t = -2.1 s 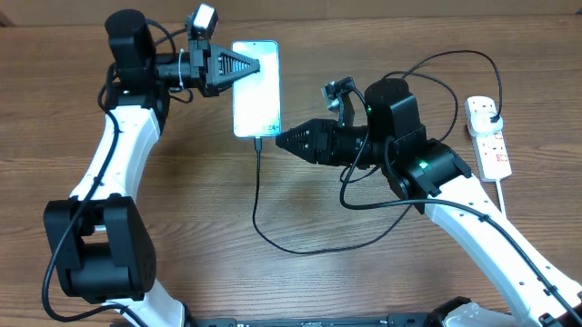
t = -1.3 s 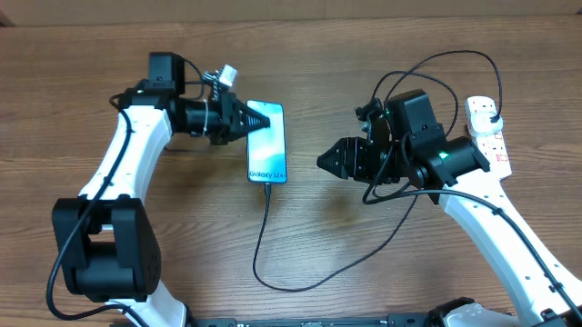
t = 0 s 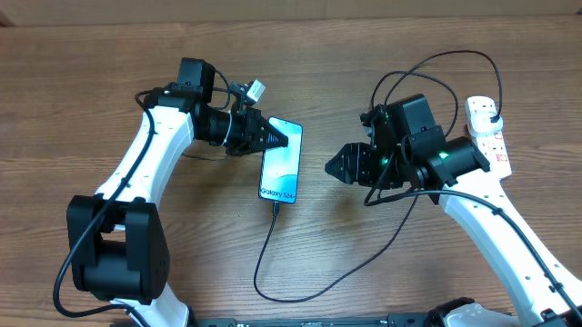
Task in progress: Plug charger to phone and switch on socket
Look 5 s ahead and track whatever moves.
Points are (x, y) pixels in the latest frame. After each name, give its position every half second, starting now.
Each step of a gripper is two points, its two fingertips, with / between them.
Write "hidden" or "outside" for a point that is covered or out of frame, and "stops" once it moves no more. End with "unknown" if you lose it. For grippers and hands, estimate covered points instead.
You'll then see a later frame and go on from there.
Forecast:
blue-screen Galaxy smartphone: (280, 160) (280, 160) (282, 153) (285, 144) (286, 122) (284, 123) (284, 137) (284, 137) (281, 137) (277, 136) (280, 146)
robot's left gripper: (286, 141)/(286, 140) (286, 141)/(286, 141) (287, 134)/(287, 134) (289, 122)/(289, 122) (286, 102)/(286, 102) (283, 104)/(283, 104) (283, 121)/(283, 121) (283, 121)/(283, 121) (282, 121)/(282, 121) (274, 120)/(275, 120) (277, 132)/(277, 132)
robot's right gripper: (330, 168)/(350, 171) (330, 163)/(348, 166) (359, 148)/(369, 152) (411, 123)/(411, 123) (491, 114)/(491, 114) (507, 115)/(507, 115) (504, 118)/(504, 118) (508, 119)/(508, 119) (506, 123)/(506, 123) stops

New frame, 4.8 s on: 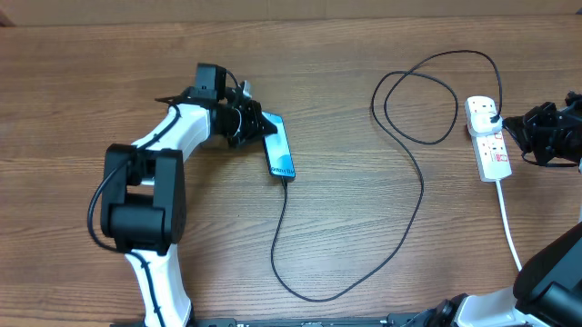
robot's left gripper: (275, 130)/(275, 130) (270, 138)/(282, 129) (261, 144)/(275, 133) (232, 111)/(247, 102) (216, 55)/(247, 46) (216, 66)/(248, 55) (216, 71)/(248, 61) stops
robot's right gripper: (506, 123)/(506, 123) (506, 123)/(506, 123) (506, 123)/(506, 123) (522, 120)/(522, 120) (525, 130)/(525, 130) (509, 136)/(509, 136) (501, 132)/(501, 132) (500, 133)/(500, 133) (500, 134)/(500, 134) (499, 135)/(499, 135) (494, 137)/(494, 137)

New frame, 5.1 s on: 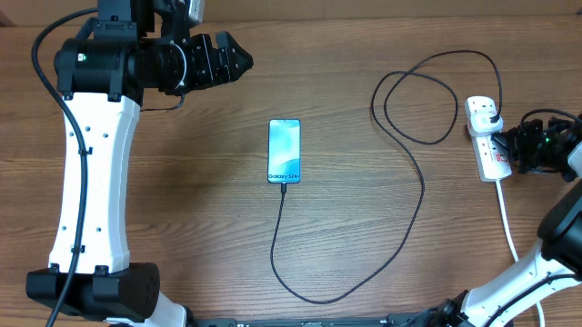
robot's left gripper: (214, 72)/(250, 60) (214, 73)/(250, 60) (212, 73)/(252, 59) (203, 73)/(245, 59) (199, 73)/(242, 59) stops
robot's right gripper: (494, 137)/(494, 137) (528, 127)/(528, 127) (523, 122)/(523, 122) (553, 95)/(553, 95) (470, 107)/(470, 107) (433, 138)/(486, 143) (437, 137)/(491, 143) (443, 111)/(500, 109) (424, 155)/(476, 146) (411, 178)/(459, 168) (405, 187)/(450, 179)

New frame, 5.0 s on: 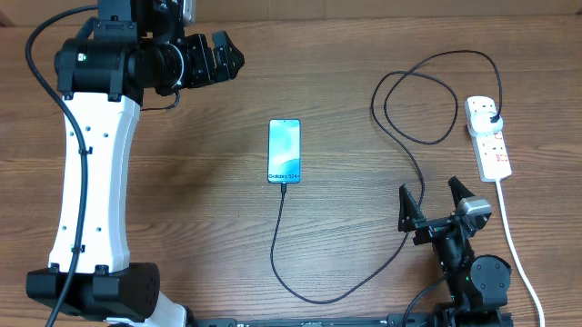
robot's left gripper: (198, 73)/(241, 59) (198, 73)/(241, 59) (195, 72)/(239, 59) (169, 71)/(218, 58) (141, 77)/(200, 77) (149, 116)/(207, 126) (156, 156)/(211, 167) (151, 176)/(205, 182) (160, 189)/(210, 194) stops

